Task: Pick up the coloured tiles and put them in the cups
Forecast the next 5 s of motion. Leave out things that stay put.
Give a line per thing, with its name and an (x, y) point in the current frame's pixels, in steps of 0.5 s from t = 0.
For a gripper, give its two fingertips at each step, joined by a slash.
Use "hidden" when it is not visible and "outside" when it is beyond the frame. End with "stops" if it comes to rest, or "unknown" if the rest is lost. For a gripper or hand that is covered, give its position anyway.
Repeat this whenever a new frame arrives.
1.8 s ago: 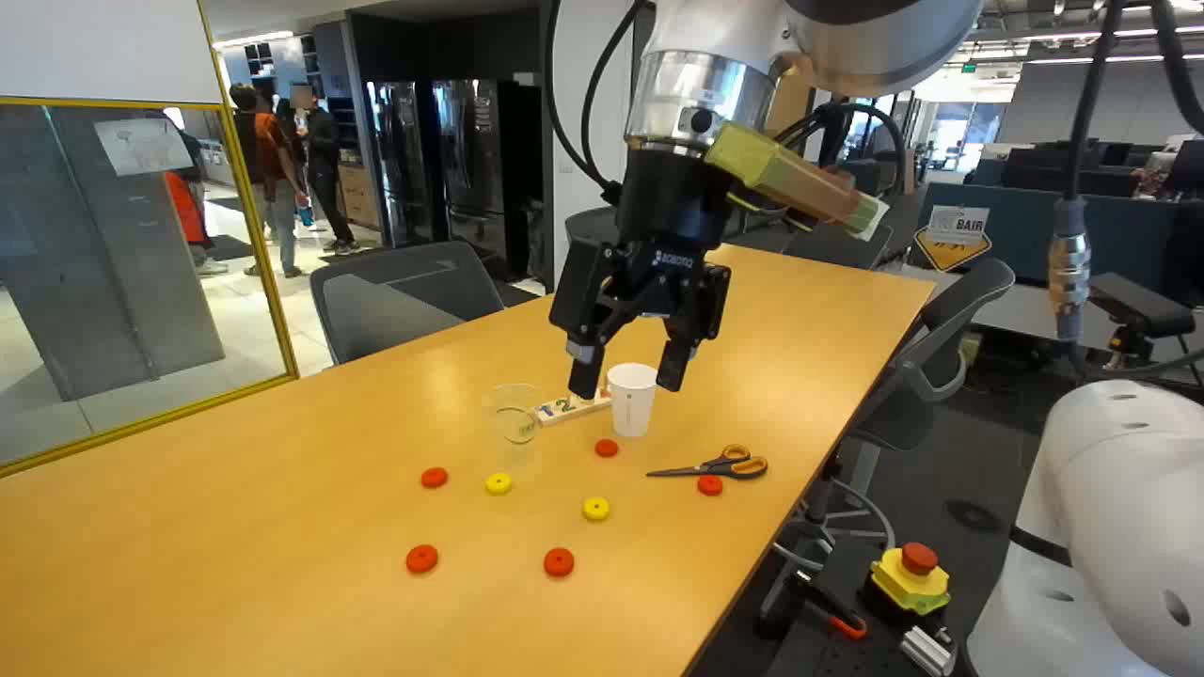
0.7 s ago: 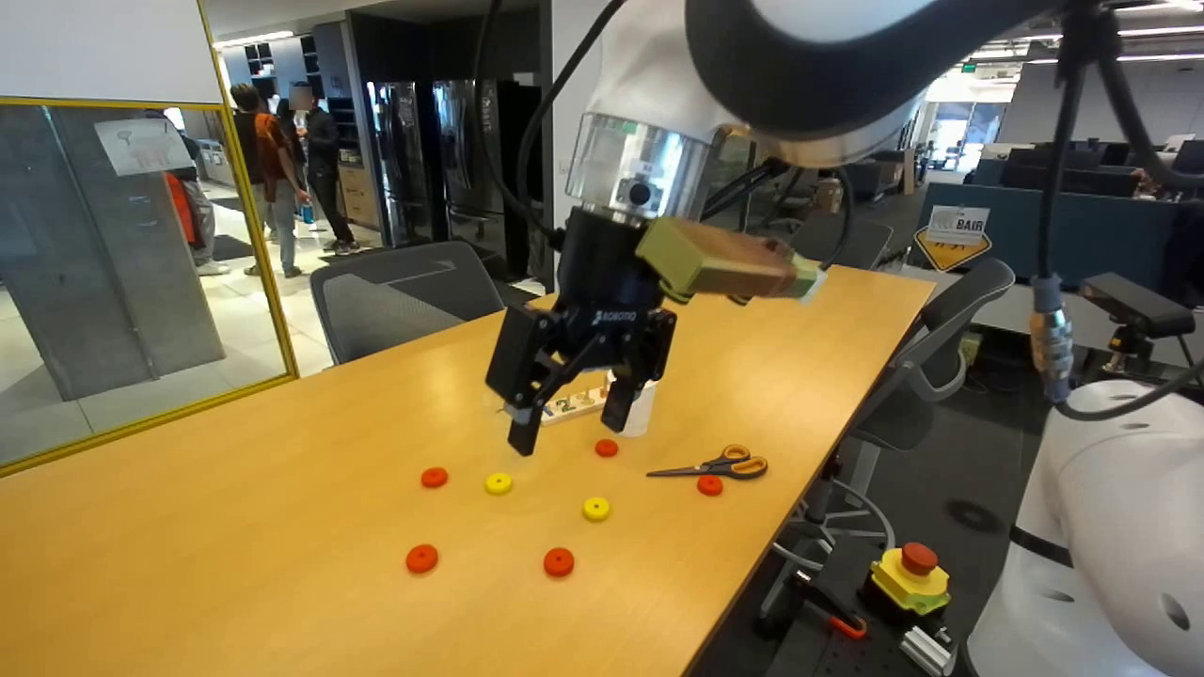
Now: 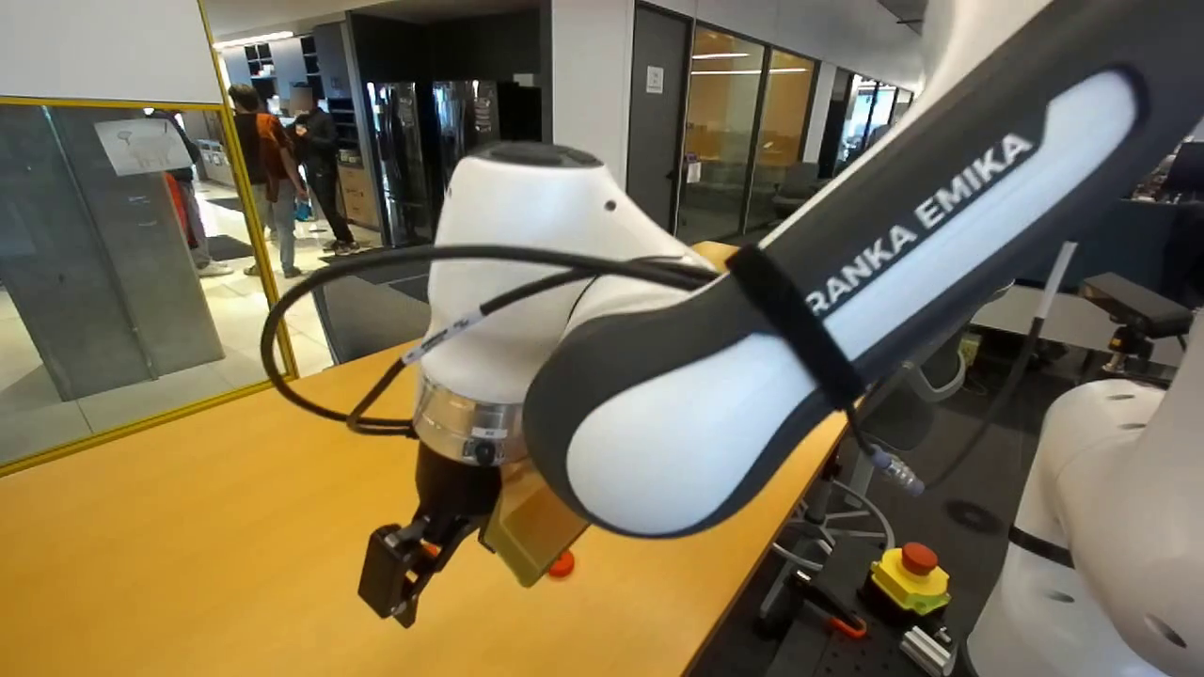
red round tile: hidden hidden hidden hidden hidden (421, 559) (421, 559) (421, 559) (430, 539) (452, 447) (485, 383)
gripper: (484, 542)/(405, 608) (449, 561)/(386, 639) (432, 546)/(376, 611) (434, 534)/(380, 592) (449, 529)/(394, 581) (447, 526)/(386, 571) (453, 533)/(392, 575) (447, 542)/(400, 575) (442, 537)/(416, 554) (461, 444)/(435, 455) (501, 372)/(478, 378)

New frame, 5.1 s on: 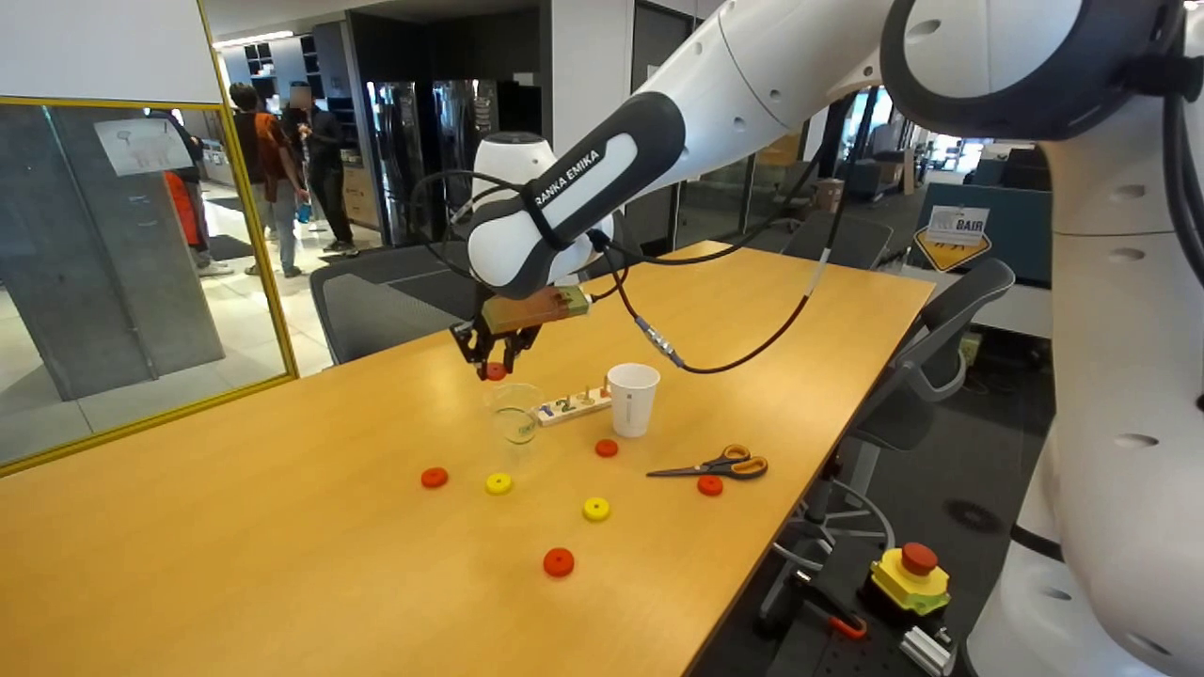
red round tile: (495, 372) (507, 385) (519, 440) (512, 454) stops
gripper: (507, 370)/(484, 376) (520, 381)/(498, 389) (534, 383)/(498, 396) (542, 373)/(490, 388) (555, 402)/(496, 416) (545, 447)/(484, 457) (531, 461)/(472, 463) (534, 473)/(475, 475) stops

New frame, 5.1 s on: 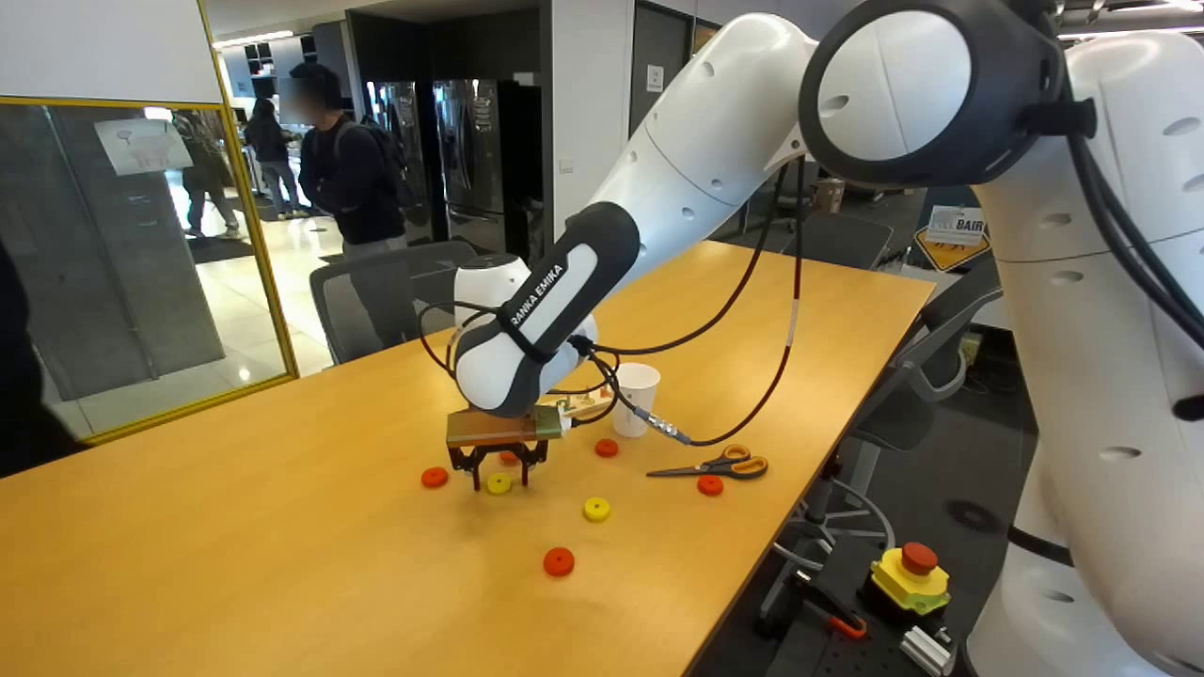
yellow round tile: (499, 483) (501, 482) (517, 464) (554, 419) (588, 378) (610, 360) (622, 363) (628, 367) hidden hidden hidden
gripper: (524, 480)/(479, 485) (512, 478)/(486, 481) (526, 464)/(501, 470) (569, 413)/(545, 419) (598, 370)/(576, 375) (621, 353)/(601, 358) (631, 358)/(611, 364) (641, 360)/(615, 368) (624, 343)/(577, 354) (559, 351)/(505, 358) (523, 390)/(462, 395)

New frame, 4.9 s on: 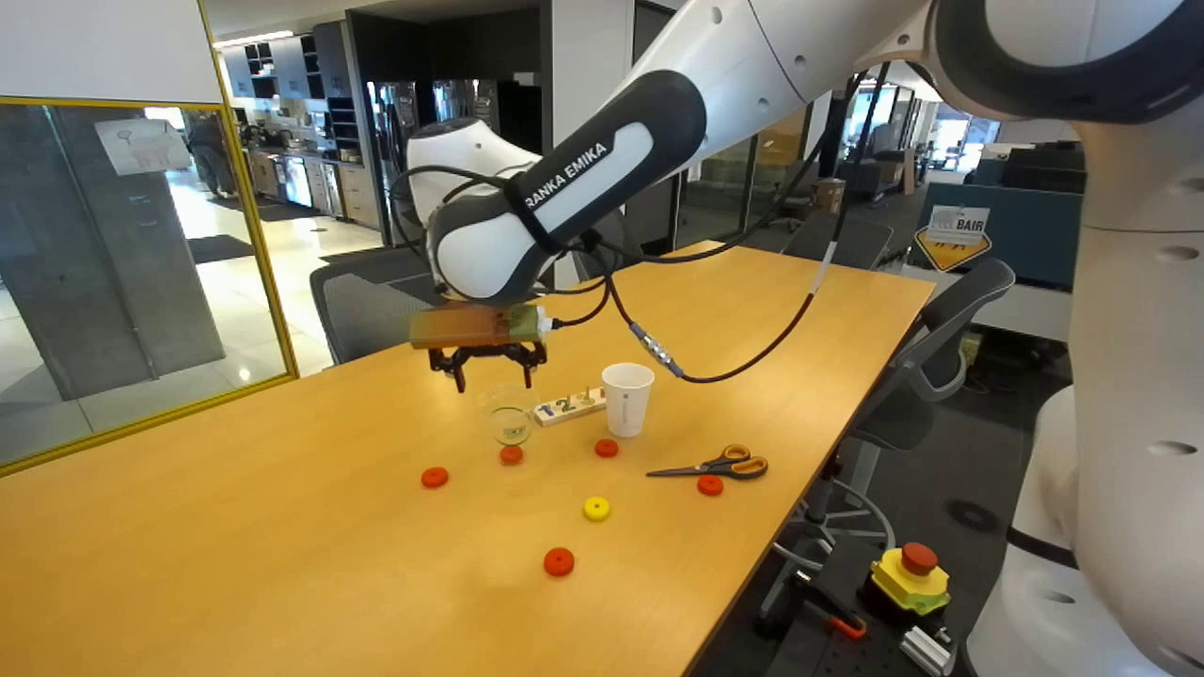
red round tile: (435, 478) (435, 478) (435, 478) (435, 478) (435, 478) (435, 478) (432, 477) (427, 461) (421, 429) (452, 393) (487, 392)
gripper: (526, 383)/(465, 388) (493, 432)/(432, 432) (462, 456)/(405, 448) (457, 467)/(404, 458) (458, 472)/(408, 462) (459, 472)/(410, 462) (457, 475)/(416, 467) (446, 473)/(424, 469) (440, 428)/(418, 422) (476, 372)/(454, 367) (516, 381)/(493, 378)

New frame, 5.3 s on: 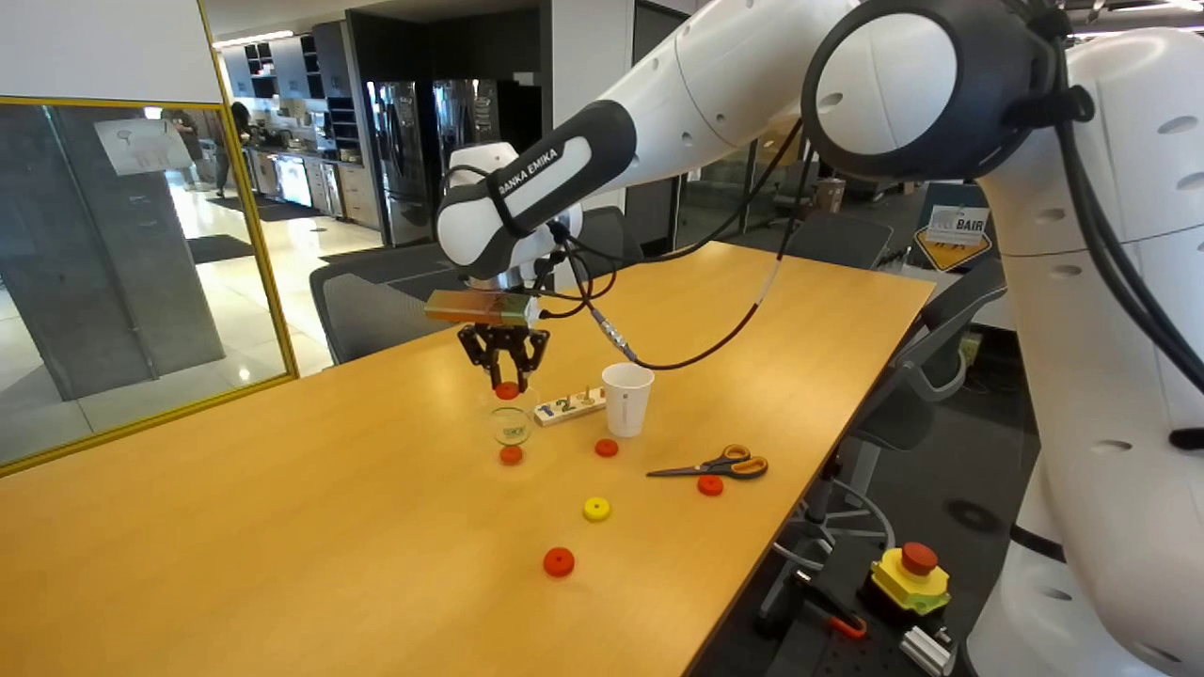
red round tile: (506, 391) (509, 441) stops
yellow round tile: (596, 508) (596, 508) (596, 508) (596, 508) (596, 508) (596, 508) (596, 508) (596, 508) (595, 508) (593, 508) (580, 472)
gripper: (524, 388)/(501, 387) (546, 385)/(496, 383) (579, 371)/(524, 369) (627, 408)/(563, 409) (626, 458)/(563, 453) (618, 486)/(559, 477) (622, 498)/(563, 489) (623, 502)/(564, 491) (621, 507)/(571, 497) (608, 508)/(582, 503) (596, 480)/(572, 475)

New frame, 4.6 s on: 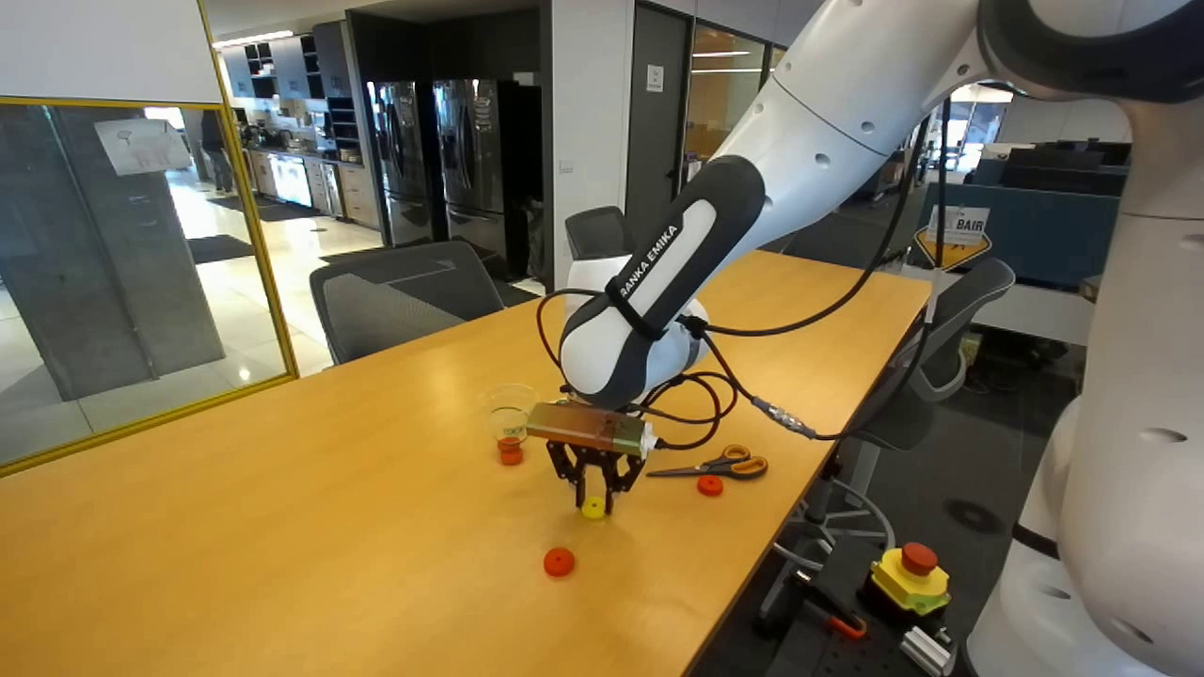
yellow round tile: (593, 508) (577, 460) (572, 369) (599, 358) (611, 361) hidden hidden hidden hidden hidden hidden
gripper: (608, 508)/(582, 503) (588, 463)/(564, 456) (586, 371)/(563, 365) (611, 358)/(590, 354) (624, 361)/(603, 359) (642, 363)/(605, 361) (686, 353)/(637, 353) (718, 374)/(667, 372) (728, 419)/(675, 419) (739, 448)/(684, 449) (743, 469)/(688, 471)

